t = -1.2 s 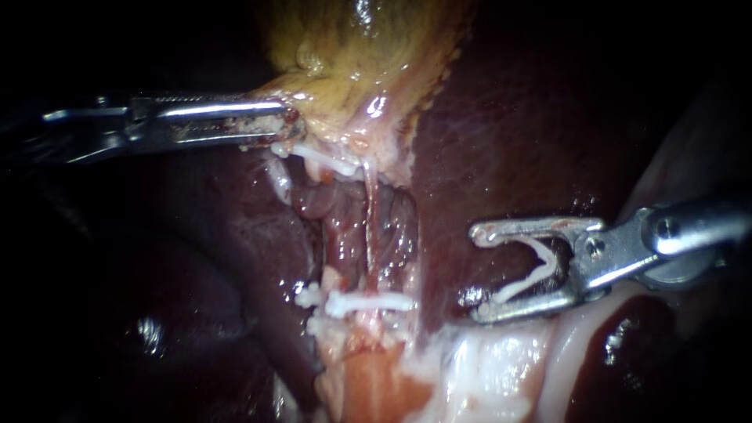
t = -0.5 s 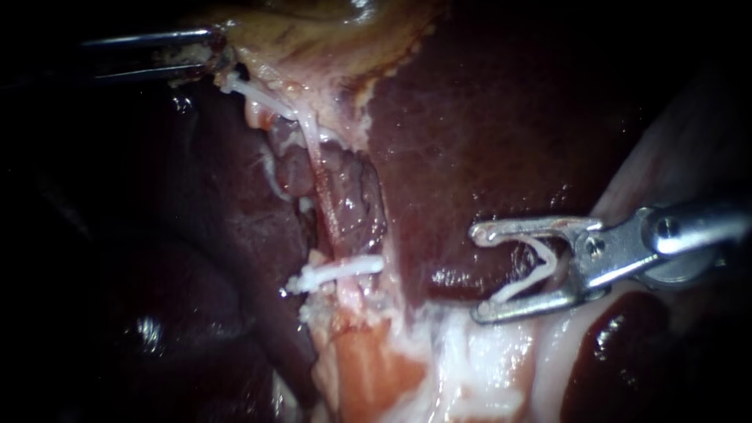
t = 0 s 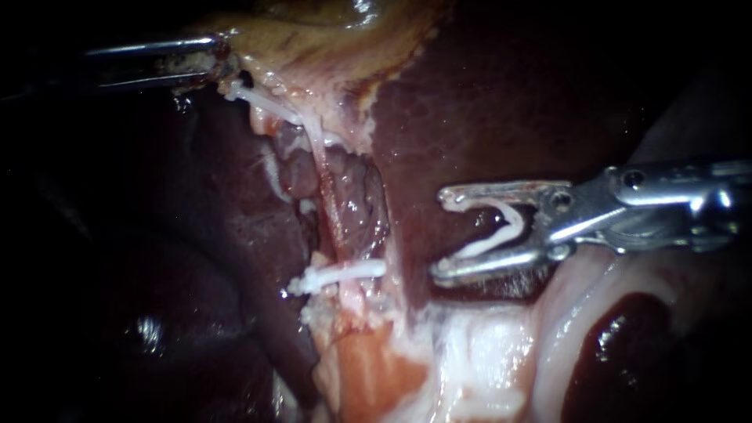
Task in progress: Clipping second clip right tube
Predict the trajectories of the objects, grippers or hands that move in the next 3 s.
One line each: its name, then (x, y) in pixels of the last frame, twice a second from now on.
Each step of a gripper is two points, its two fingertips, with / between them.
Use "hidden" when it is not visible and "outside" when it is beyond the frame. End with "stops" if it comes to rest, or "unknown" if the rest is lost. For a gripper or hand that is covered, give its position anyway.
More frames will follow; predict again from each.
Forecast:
white surgical clip: (489, 229) (394, 246) (349, 261) (340, 285) (333, 303) (337, 297) (341, 293)
left gripper: (228, 45)/(229, 72) (233, 49)/(234, 75) (240, 51)/(241, 78) stops
right gripper: (441, 196)/(434, 276) (356, 222)/(343, 286) (315, 237)/(300, 296) (297, 260)/(290, 325) (283, 282)/(283, 344) (286, 294)/(287, 328) (290, 294)/(291, 318)

